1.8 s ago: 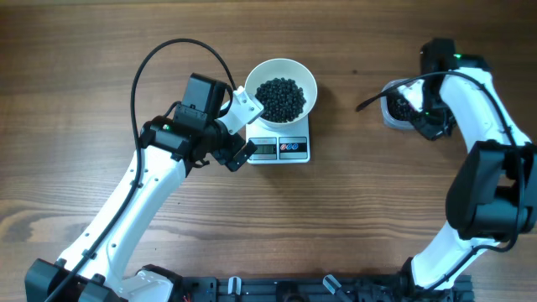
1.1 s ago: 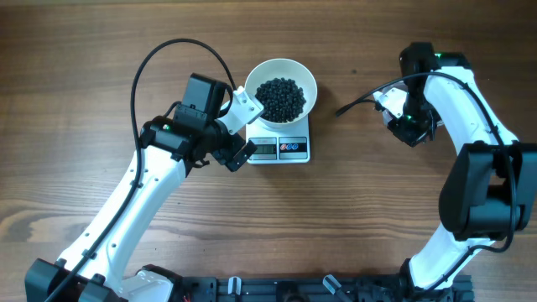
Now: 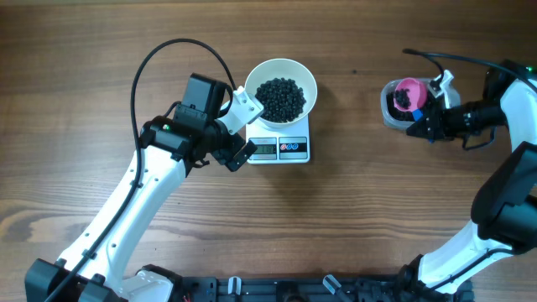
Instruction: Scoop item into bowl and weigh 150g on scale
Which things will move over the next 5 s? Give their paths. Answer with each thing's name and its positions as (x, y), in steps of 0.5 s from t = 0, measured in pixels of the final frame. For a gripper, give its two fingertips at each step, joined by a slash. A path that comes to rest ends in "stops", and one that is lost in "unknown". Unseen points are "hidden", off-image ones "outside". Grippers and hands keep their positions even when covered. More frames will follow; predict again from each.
pink scoop with blue handle: (413, 101) (385, 64) (338, 65) (292, 67) (301, 64) (369, 56) (416, 64) (434, 97) (438, 102) hidden hidden
robot's right gripper: (408, 131)/(409, 131) (378, 95)/(379, 95) (310, 93)/(311, 92) (309, 94)/(311, 92) (314, 89)/(316, 87) (357, 73)/(359, 71) (431, 101)/(433, 100) (437, 123)/(439, 123) (447, 134)/(449, 133) (426, 139)/(428, 138) (408, 143)/(410, 142)

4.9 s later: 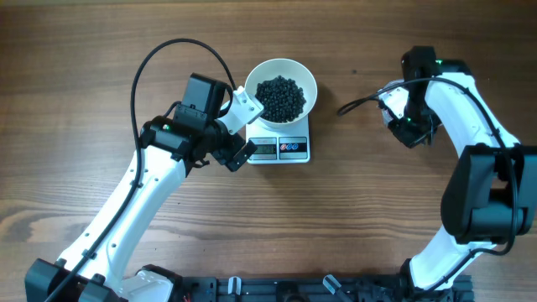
pink scoop with blue handle: hidden (396, 109) (403, 106) (412, 87) (359, 71) (312, 65) (316, 60) (374, 67) (415, 89) (418, 105) (413, 113)
robot's right gripper: (410, 143)/(412, 142) (394, 141)/(396, 140) (402, 138)/(404, 138) (405, 129)/(406, 129) (360, 99)/(362, 98) (323, 94)/(325, 93) (325, 90)/(327, 88) (391, 99)/(393, 99) (418, 123)/(419, 124) (413, 131)/(417, 133) (406, 126)/(424, 139)

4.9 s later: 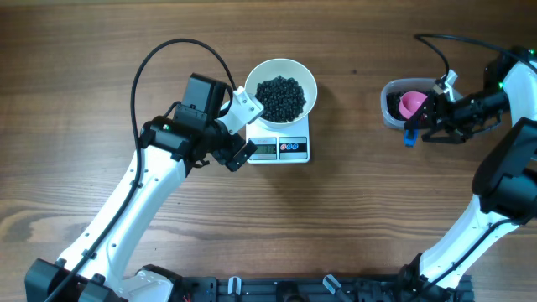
robot's right gripper: (406, 127)/(423, 138) (419, 83)/(450, 108) (369, 97)/(392, 140) (345, 141)/(354, 177) (391, 169)/(394, 205) (403, 174)/(400, 200) (414, 148)/(409, 170) (407, 138)/(405, 159) (421, 128)/(418, 146) (414, 120)/(413, 137) (412, 123)/(412, 129)

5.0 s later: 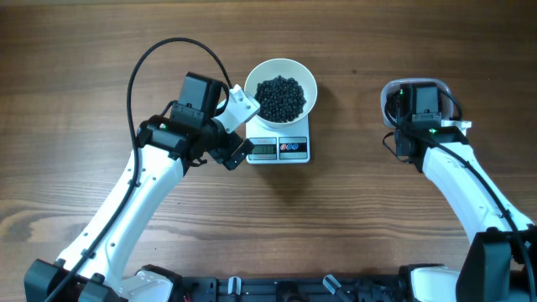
pink scoop with blue handle: (417, 112) (417, 110) (427, 93) (442, 65) (442, 63) (433, 79) (423, 94) (416, 100) (412, 99) (415, 99) (417, 99)
robot's right gripper: (412, 123)/(412, 129) (413, 119)/(413, 120) (432, 102)/(432, 103) (467, 62)/(468, 64) (458, 74)/(459, 75) (438, 80)/(439, 80) (444, 81)/(446, 81) (410, 91)/(411, 90) (416, 89)/(418, 89) (427, 88)/(428, 87) (429, 89)/(430, 89)

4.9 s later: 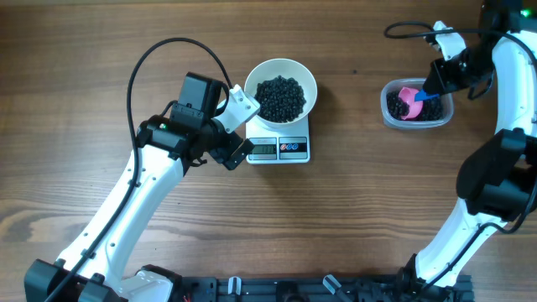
pink scoop with blue handle: (417, 99) (416, 99) (420, 102) (408, 100) (372, 90) (336, 81) (312, 70) (306, 60) (296, 61) (290, 70) (312, 68)
robot's right gripper: (427, 88)/(428, 88) (431, 90)/(433, 89) (427, 94)/(429, 93) (457, 97)/(458, 97) (452, 86)/(453, 86) (370, 57)/(371, 57) (331, 65)/(332, 64) (309, 58)/(310, 57) (305, 63)/(306, 62) (298, 68)/(299, 67) (301, 69)/(302, 67)

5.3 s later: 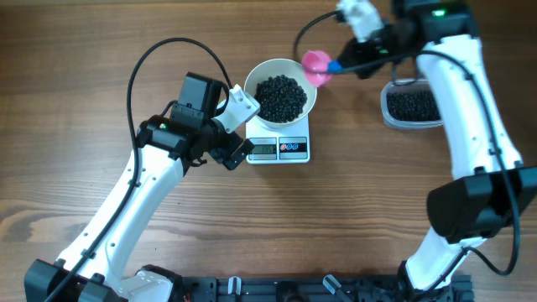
pink scoop with blue handle: (325, 67) (380, 80) (425, 94) (436, 105) (447, 102) (446, 100) (441, 100) (426, 107) stops
robot's right gripper: (345, 60)/(346, 59) (428, 78)/(429, 78) (442, 87)/(444, 87) (474, 104)/(475, 104) (482, 101)/(484, 101) (475, 98)/(478, 99) (470, 97)/(477, 98) (459, 89)/(481, 100) (464, 88)/(475, 106) (492, 83)/(508, 100) (473, 104)/(489, 111)

